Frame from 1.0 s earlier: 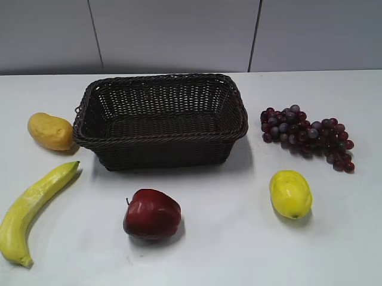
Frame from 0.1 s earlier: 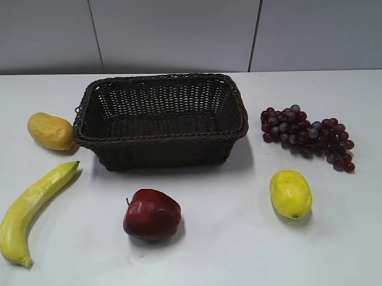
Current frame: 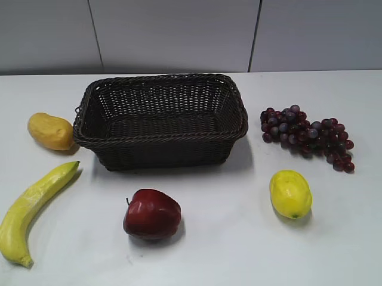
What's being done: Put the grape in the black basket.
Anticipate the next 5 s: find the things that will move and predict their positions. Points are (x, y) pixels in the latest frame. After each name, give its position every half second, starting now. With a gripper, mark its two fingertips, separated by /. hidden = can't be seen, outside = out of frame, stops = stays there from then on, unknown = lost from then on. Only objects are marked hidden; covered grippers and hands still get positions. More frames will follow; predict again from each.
bunch of purple grapes: (309, 135) (309, 135) (309, 135) (309, 135) (308, 136) (313, 125) (310, 44) (247, 20) (191, 59) (189, 102) (187, 110)
robot's right gripper: outside outside (359, 119)/outside (289, 110)/(319, 101) (275, 126)/(300, 119) (286, 108)/(290, 106) outside outside (165, 12)/(169, 11) (165, 86)/(182, 80) (177, 45)/(204, 33)

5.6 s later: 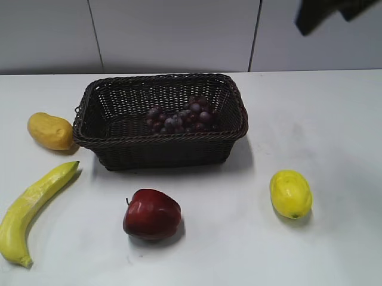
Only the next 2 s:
robot's right gripper: (307, 20)/(346, 11) outside outside stops

